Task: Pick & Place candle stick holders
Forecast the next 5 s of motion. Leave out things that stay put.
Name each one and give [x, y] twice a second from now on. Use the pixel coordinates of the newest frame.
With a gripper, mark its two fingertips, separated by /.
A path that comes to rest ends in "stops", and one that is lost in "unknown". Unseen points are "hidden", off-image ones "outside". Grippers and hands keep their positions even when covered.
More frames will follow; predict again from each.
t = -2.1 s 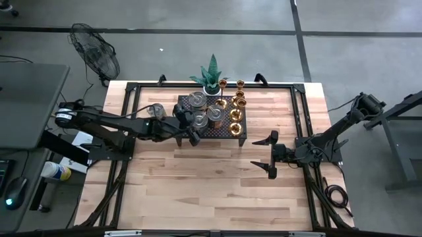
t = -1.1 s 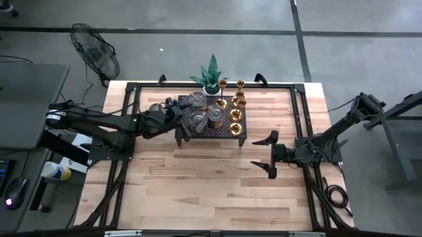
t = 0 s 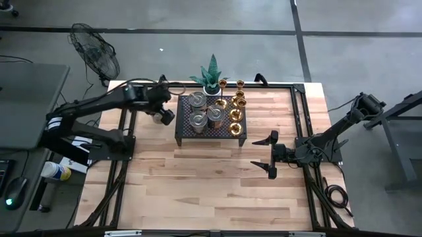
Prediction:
robot's left gripper: [158, 103]/[170, 113] [151, 100]/[163, 110] [151, 101]/[163, 111] [150, 103]/[162, 112] [151, 104]/[163, 112] [151, 106]/[163, 114] [151, 110]/[163, 118] [151, 113]/[162, 121] stops

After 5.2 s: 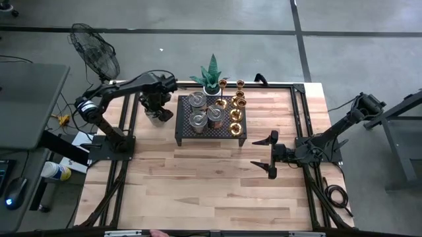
clear lidded candle jar: [155, 116] [156, 107] [162, 100] [169, 103] [172, 105] [175, 107] [179, 109] [179, 111] stops
robot's left gripper: [152, 112]/[161, 120] [152, 103]/[162, 112] [157, 95]/[166, 105] [167, 99]/[175, 110] [173, 105]/[182, 116] [178, 107]/[186, 118] [178, 107]/[187, 118] [179, 106]/[188, 118] [180, 105]/[188, 118] stops

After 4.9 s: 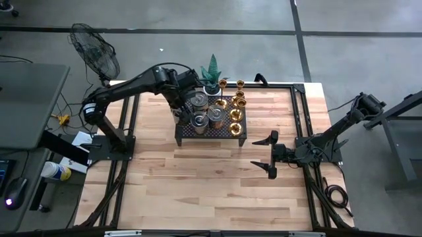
robot's left gripper: [180, 103]/[188, 117] [183, 100]/[191, 114] [180, 87]/[188, 102] [162, 96]/[169, 107] [162, 108]/[165, 112] [173, 117]/[173, 117] [172, 114]/[172, 114] [177, 113]/[177, 113] [175, 121]/[175, 121] [171, 133]/[171, 133] [169, 138]/[169, 138]

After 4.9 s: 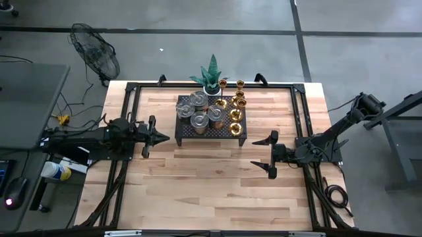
robot's right gripper: [250, 161]/[252, 144] [250, 161]/[252, 144] [250, 161]/[252, 144] [250, 161]/[252, 144] [250, 161]/[252, 144] [256, 153]/[257, 137] [261, 135]/[265, 120] [262, 134]/[267, 120] [265, 126]/[271, 113] [266, 124]/[271, 112] [264, 135]/[266, 121]

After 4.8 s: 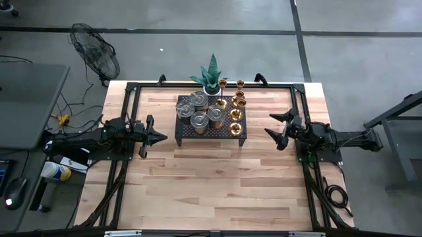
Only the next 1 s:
robot's right gripper: [265, 127]/[270, 114] [264, 140]/[265, 124] [264, 140]/[265, 124]

